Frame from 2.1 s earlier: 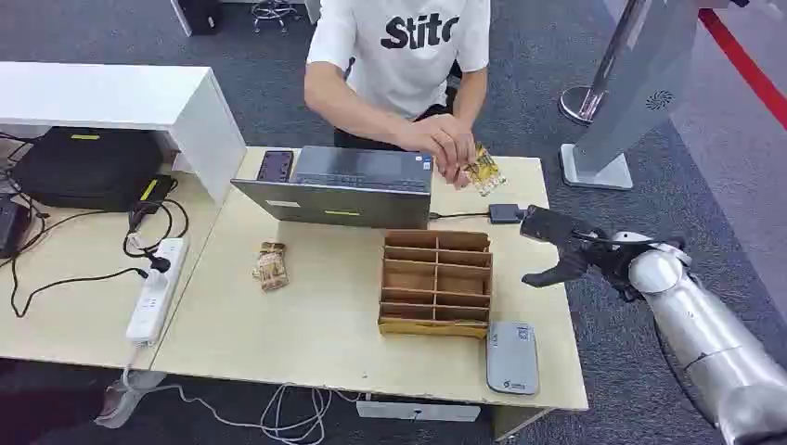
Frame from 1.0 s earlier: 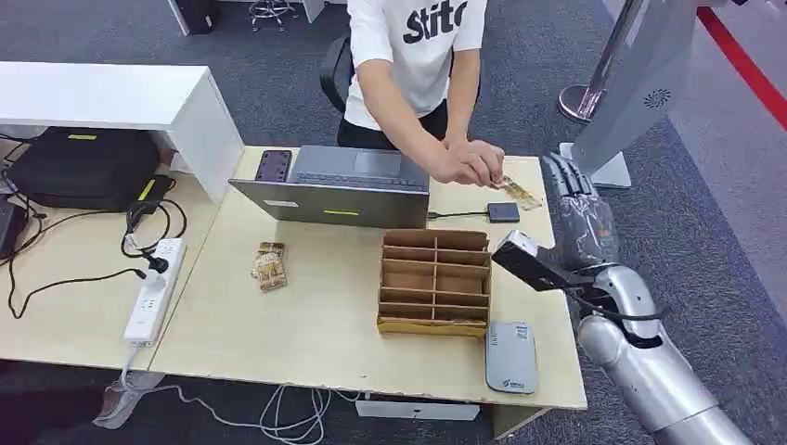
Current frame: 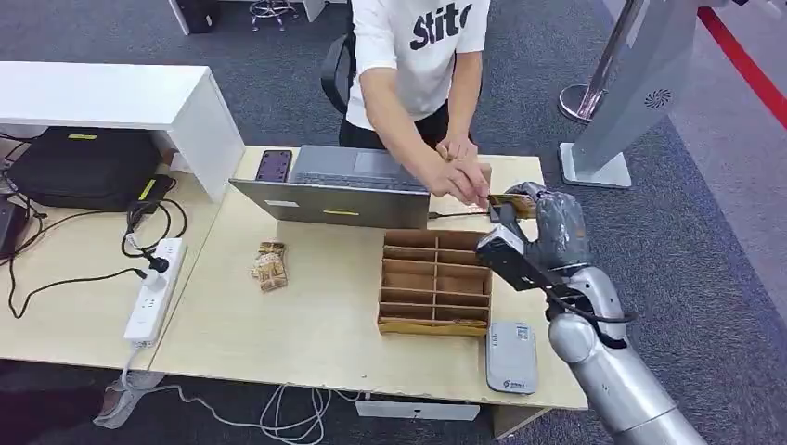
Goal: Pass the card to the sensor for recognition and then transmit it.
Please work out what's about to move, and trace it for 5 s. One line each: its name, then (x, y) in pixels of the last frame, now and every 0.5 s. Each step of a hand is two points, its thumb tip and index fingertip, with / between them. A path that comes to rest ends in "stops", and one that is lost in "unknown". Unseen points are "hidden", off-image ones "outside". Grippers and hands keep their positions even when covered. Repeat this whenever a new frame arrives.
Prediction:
yellow printed card: (513, 205) (559, 273) (569, 345) (540, 363) (528, 362) (539, 347) (568, 288) (545, 195) (505, 138) (448, 97) (400, 79)
stack of printed cards: (269, 262) (269, 262) (269, 262) (269, 262) (270, 261) (275, 256) hidden (411, 42) (453, 80) (452, 63) (401, 80)
tan printed card: (272, 273) (272, 273) (272, 273) (272, 273) (272, 271) (274, 262) (240, 289) stops
robot hand: (504, 210)/(508, 192) (551, 277)/(552, 259) (564, 349)/(562, 333) (534, 365)/(535, 348) (522, 364)/(524, 347) (534, 349)/(532, 333) (561, 291)/(561, 275) (539, 198)/(542, 178) (507, 149)/(505, 127) (471, 162)/(472, 122) (464, 285)/(494, 189)
human hand on the left: (478, 197)/(488, 203) (363, 107)/(366, 120) (200, 66)/(192, 71) (194, 66)/(182, 71) (196, 63)/(176, 72) (193, 60)/(176, 66) (225, 63)/(211, 69) (368, 84)/(374, 98) (485, 126)/(483, 138) (441, 79)/(439, 89) (402, 71)/(400, 80)
human hand on the right: (439, 149)/(446, 160) (441, 150)/(448, 162) (440, 159)/(446, 171) (425, 141)/(435, 141) (262, 267)/(257, 282) (274, 258)/(264, 273) (233, 205)/(221, 213) (401, 31)/(391, 42) (442, 73)/(443, 81) (448, 59)/(441, 67) (406, 73)/(394, 88)

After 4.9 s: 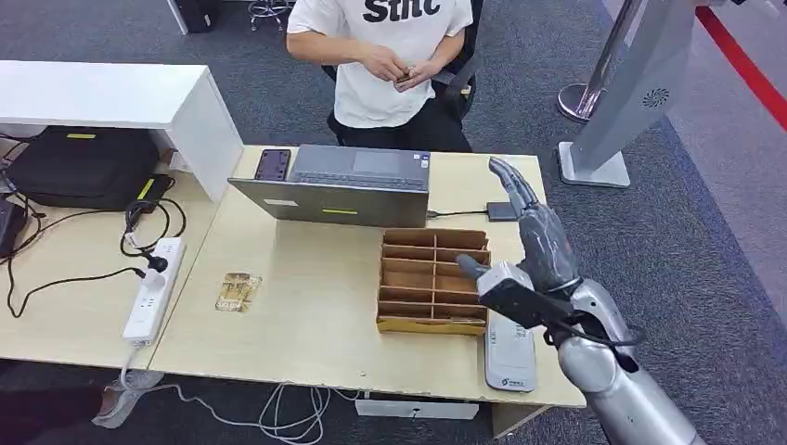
yellow printed card: (403, 77) (389, 84) (373, 104) (385, 113) hidden hidden hidden hidden hidden hidden hidden
stack of printed cards: (405, 79) (389, 85) (373, 104) (385, 113) hidden hidden hidden hidden (483, 75) (459, 69) hidden
thin brownish card: hidden hidden hidden hidden hidden hidden hidden hidden (474, 298) (481, 257) (485, 202)
robot hand: (459, 259)/(491, 161) (486, 386)/(508, 299) (489, 377)/(497, 309) (483, 365)/(480, 301) (478, 356)/(475, 293) (472, 347)/(470, 284) (466, 338)/(465, 275) (475, 331)/(471, 296) (486, 312)/(482, 294) (503, 273)/(502, 258) (499, 215)/(502, 197)
human hand on the left: (406, 69)/(403, 77) (389, 77)/(387, 92) (373, 93)/(371, 108) (364, 92)/(362, 107) (353, 91)/(347, 102) (341, 90)/(332, 96) (330, 89)/(317, 91) (333, 92)/(320, 94) (339, 92)/(330, 99) (352, 89)/(348, 107) (418, 115)/(419, 133)
human hand on the right: (409, 71)/(397, 86) (391, 80)/(380, 96) (381, 101)/(368, 116) (390, 106)/(380, 122) (421, 98)/(417, 111) (452, 91)/(455, 100) (483, 84)/(492, 90) (485, 80)/(493, 87) (476, 74)/(482, 84) (451, 66)/(450, 82) (440, 90)/(438, 104)

